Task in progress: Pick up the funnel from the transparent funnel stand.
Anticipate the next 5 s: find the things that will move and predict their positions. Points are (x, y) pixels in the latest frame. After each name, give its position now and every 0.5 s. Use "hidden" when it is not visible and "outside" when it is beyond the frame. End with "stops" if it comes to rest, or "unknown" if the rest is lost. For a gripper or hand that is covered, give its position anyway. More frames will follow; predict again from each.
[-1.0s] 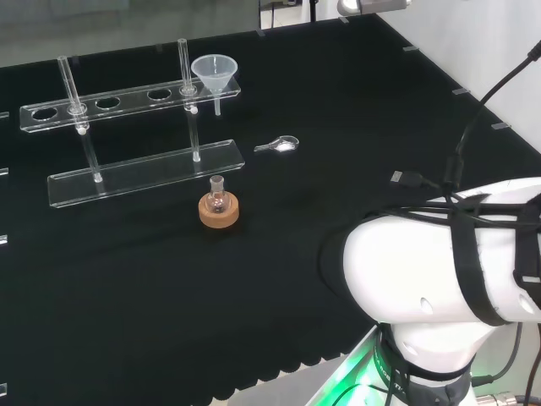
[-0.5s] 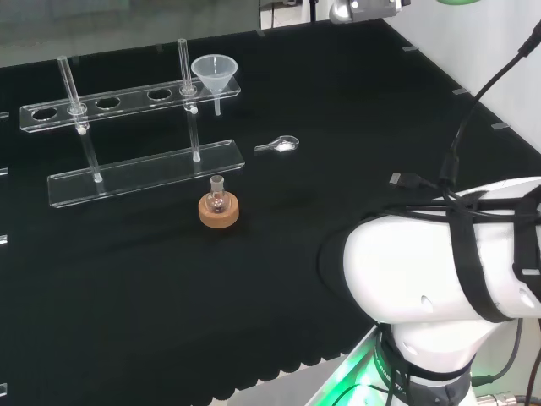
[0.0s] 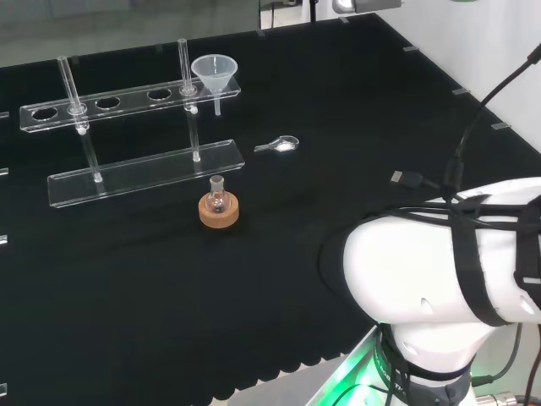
robot's hand: outside outside outside outside (212, 7) (206, 32) (201, 47) (200, 61) (201, 67) (205, 69) (205, 72)

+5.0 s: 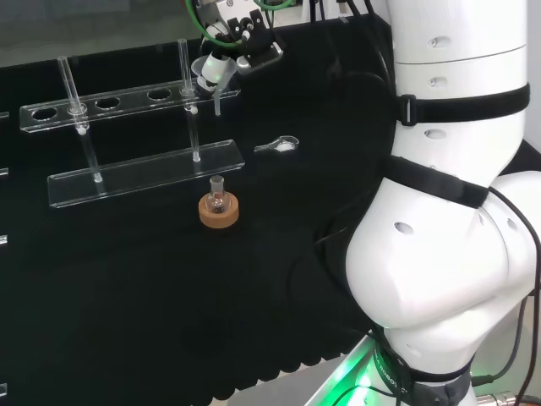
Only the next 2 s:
translucent plastic funnel: (215, 74) (214, 72) (211, 60) (216, 44) (221, 28)
robot's hand: (205, 72) (217, 71) (215, 60) (220, 41) (227, 29)

